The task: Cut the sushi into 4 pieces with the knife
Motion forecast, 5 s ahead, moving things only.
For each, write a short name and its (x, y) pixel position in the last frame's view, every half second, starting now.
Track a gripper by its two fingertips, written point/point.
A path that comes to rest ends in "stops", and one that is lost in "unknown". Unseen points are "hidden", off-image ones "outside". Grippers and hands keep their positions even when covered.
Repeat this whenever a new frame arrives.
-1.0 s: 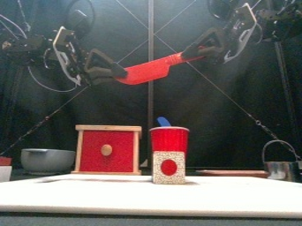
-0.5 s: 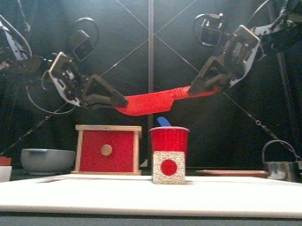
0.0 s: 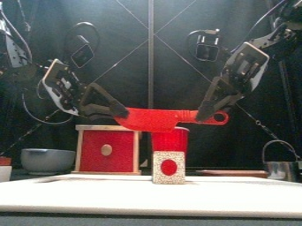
red plastic knife: (166, 119) (170, 130) (172, 137) (173, 144) (173, 154) (174, 164) (174, 145) (174, 130) (175, 134) (177, 141) (177, 158)
left gripper: (129, 112)/(127, 116) (131, 124)/(129, 127) (133, 131)/(130, 135) (133, 139)/(131, 142) (133, 150)/(130, 154) (133, 161)/(130, 165) (135, 142)/(132, 146) (136, 126)/(133, 130) (134, 130)/(131, 134) (134, 138)/(130, 142) (134, 155)/(131, 159)
right gripper: (198, 121)/(196, 117) (203, 133)/(201, 129) (207, 139)/(204, 136) (208, 147)/(206, 143) (210, 157)/(207, 154) (212, 167)/(209, 164) (209, 148)/(206, 145) (207, 133)/(205, 129) (212, 134)/(209, 131) (217, 143)/(213, 140) (217, 161)/(214, 157)

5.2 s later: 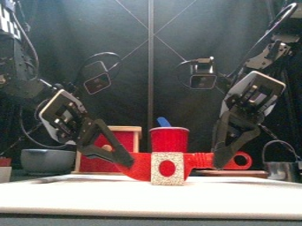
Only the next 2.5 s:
red plastic knife: (177, 165) (177, 148) (177, 131) (177, 126) (179, 142) (179, 165)
left gripper: (134, 162)/(131, 166) (133, 145)/(130, 149) (133, 128)/(129, 132) (133, 123)/(129, 127) (132, 138)/(129, 143) (132, 161)/(128, 166)
right gripper: (218, 168)/(214, 165) (218, 150)/(214, 147) (218, 132)/(214, 129) (219, 127)/(215, 124) (221, 145)/(218, 142) (223, 168)/(219, 165)

